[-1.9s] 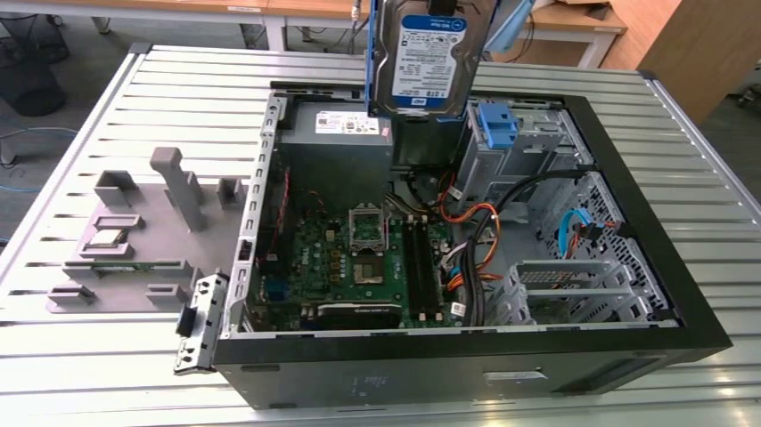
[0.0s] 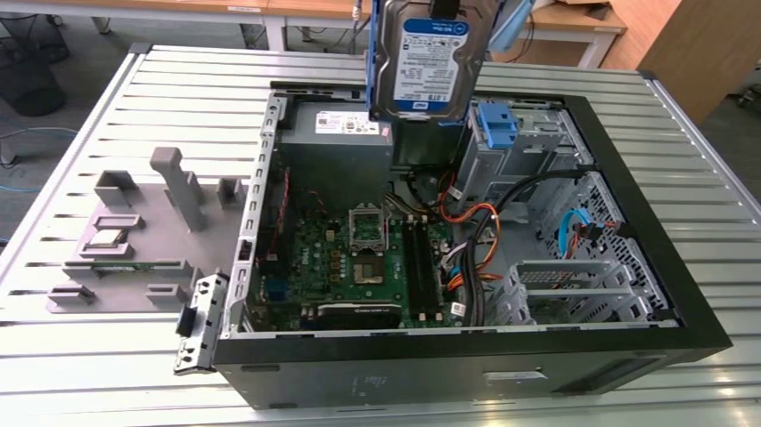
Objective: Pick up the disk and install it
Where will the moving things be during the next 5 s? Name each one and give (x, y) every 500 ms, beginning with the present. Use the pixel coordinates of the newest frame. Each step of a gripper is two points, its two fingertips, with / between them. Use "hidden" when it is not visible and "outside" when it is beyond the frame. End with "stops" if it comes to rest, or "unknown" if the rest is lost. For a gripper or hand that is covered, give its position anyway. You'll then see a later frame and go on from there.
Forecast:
hard disk in blue caddy: (430, 52) (431, 54) (433, 56) (435, 58) (436, 60) (438, 63) (440, 66) (442, 69) (444, 72) (447, 75) (449, 79)
gripper: (433, 4)/(437, 19) (434, 5)/(438, 21) (436, 8)/(440, 23) (437, 10)/(441, 25) (440, 12)/(443, 28) (442, 15)/(446, 31) (444, 17)/(448, 33) (447, 20)/(451, 36) (449, 23)/(453, 39) (451, 26)/(456, 44) (453, 30)/(458, 48)

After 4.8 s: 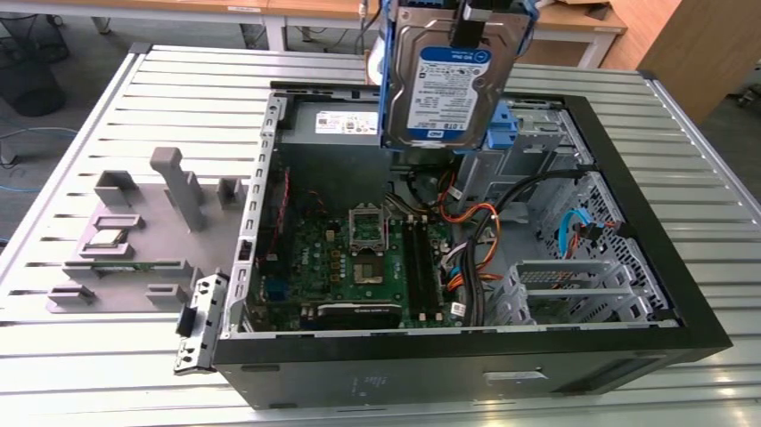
hard disk in blue caddy: (448, 77) (451, 82) (453, 87) (456, 92) (459, 97) (461, 102) (464, 107) (467, 111) (470, 116) (474, 121) (478, 127)
gripper: (453, 29)/(457, 46) (455, 33)/(460, 51) (458, 38)/(463, 56) (461, 43)/(466, 62) (464, 48)/(469, 68) (467, 54)/(472, 74) (470, 59)/(476, 79) (474, 63)/(480, 84) (477, 68)/(483, 89) (480, 72)/(486, 95) (484, 77)/(490, 100)

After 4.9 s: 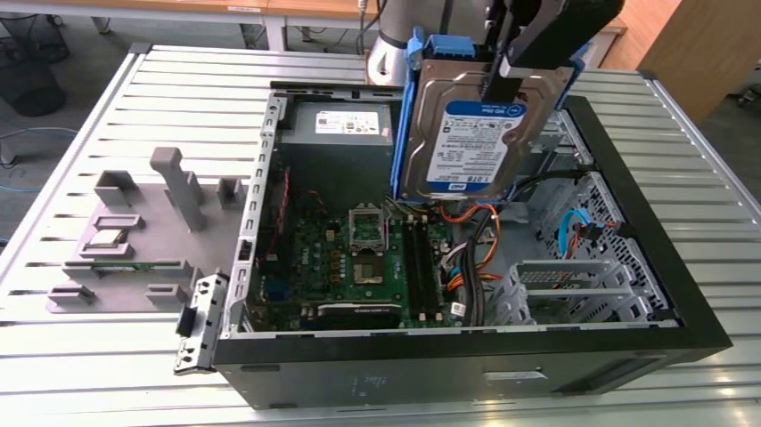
hard disk in blue caddy: (477, 126) (482, 132) (487, 138) (493, 144) (499, 150) (507, 156) (518, 161) (531, 164) (544, 167) (553, 169) (555, 170)
gripper: (483, 76)/(489, 99) (487, 82)/(494, 105) (492, 88)/(500, 112) (498, 94)/(507, 119) (505, 101)/(514, 127) (512, 108)/(521, 135) (522, 111)/(532, 138) (542, 114)/(553, 140) (562, 116)/(574, 143) (571, 119)/(584, 146) (572, 119)/(584, 146)

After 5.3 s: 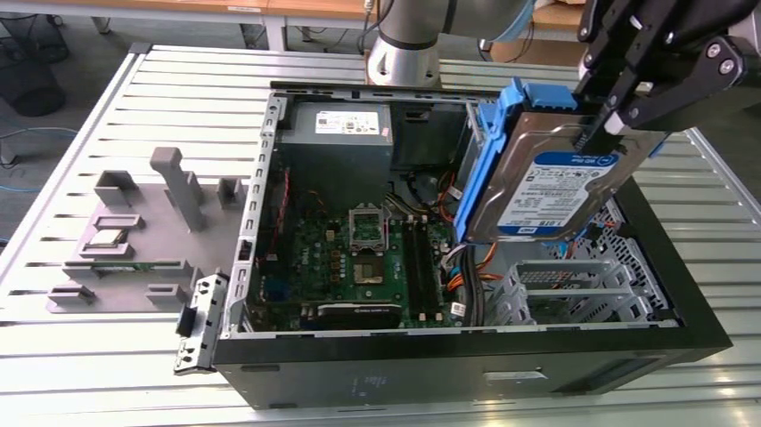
hard disk in blue caddy: (555, 170) (559, 172) (566, 175) (575, 178) (579, 181) (582, 184) (585, 187) (590, 189) (595, 192) (599, 194) (604, 196)
gripper: (572, 120)/(584, 146) (574, 124)/(586, 150) (583, 126)/(596, 152) (594, 129)/(607, 156) (600, 134)/(613, 161) (600, 138)/(612, 166) (605, 141)/(618, 168) (616, 143)/(630, 170) (622, 145)/(636, 172) (624, 147)/(638, 175) (628, 149)/(642, 176)

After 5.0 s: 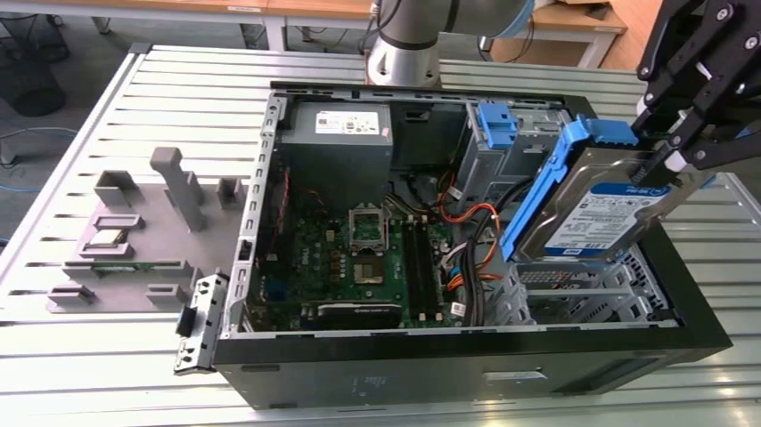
hard disk in blue caddy: (604, 196) (607, 199) (609, 202) (612, 205) (615, 209) (616, 211) (616, 212) stops
gripper: (628, 149)/(642, 176) (638, 151)/(652, 179) (645, 157)/(660, 184) (647, 161)/(662, 188) (647, 164)/(661, 192) (646, 165)/(661, 192) (646, 166)/(660, 193) (646, 169)/(660, 196) stops

